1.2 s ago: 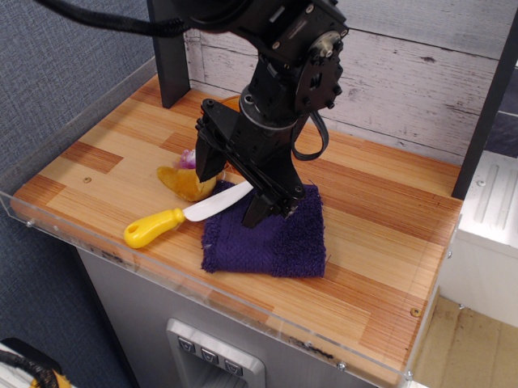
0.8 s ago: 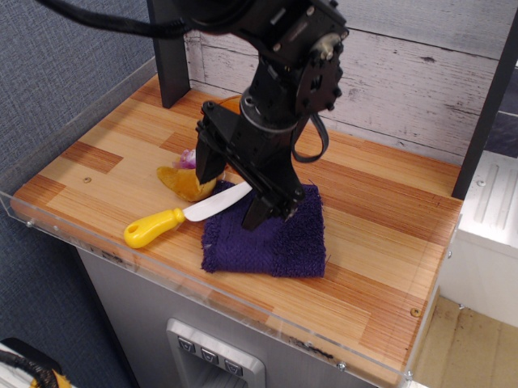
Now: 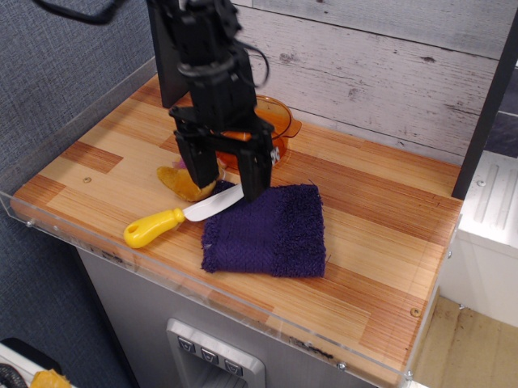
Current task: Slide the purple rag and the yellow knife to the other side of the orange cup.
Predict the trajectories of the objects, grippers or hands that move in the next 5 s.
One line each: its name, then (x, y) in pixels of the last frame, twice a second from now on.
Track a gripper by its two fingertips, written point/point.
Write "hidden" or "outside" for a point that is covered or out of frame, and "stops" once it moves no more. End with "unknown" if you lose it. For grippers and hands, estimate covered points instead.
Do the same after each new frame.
purple rag: (265, 230) (265, 230) (265, 231) (221, 221) (176, 212) (134, 202) (124, 198) (123, 196) (128, 199) (133, 202) (133, 202)
yellow-handled toy knife: (185, 215) (189, 209) (191, 209) (152, 198) (113, 188) (75, 176) (66, 171) (64, 171) (67, 173) stops
brown and pink plush toy: (192, 175) (192, 174) (192, 175) (171, 162) (151, 149) (129, 136) (123, 134) (122, 134) (119, 132) stops
black robot gripper: (206, 185)/(254, 198) (243, 202)/(286, 230) (258, 216)/(297, 247) (212, 207)/(253, 234) (166, 199)/(208, 220) (123, 191)/(165, 208) (112, 190)/(154, 208) (109, 187)/(150, 206) (109, 167)/(154, 188) (110, 150)/(157, 174) (110, 150)/(157, 174)

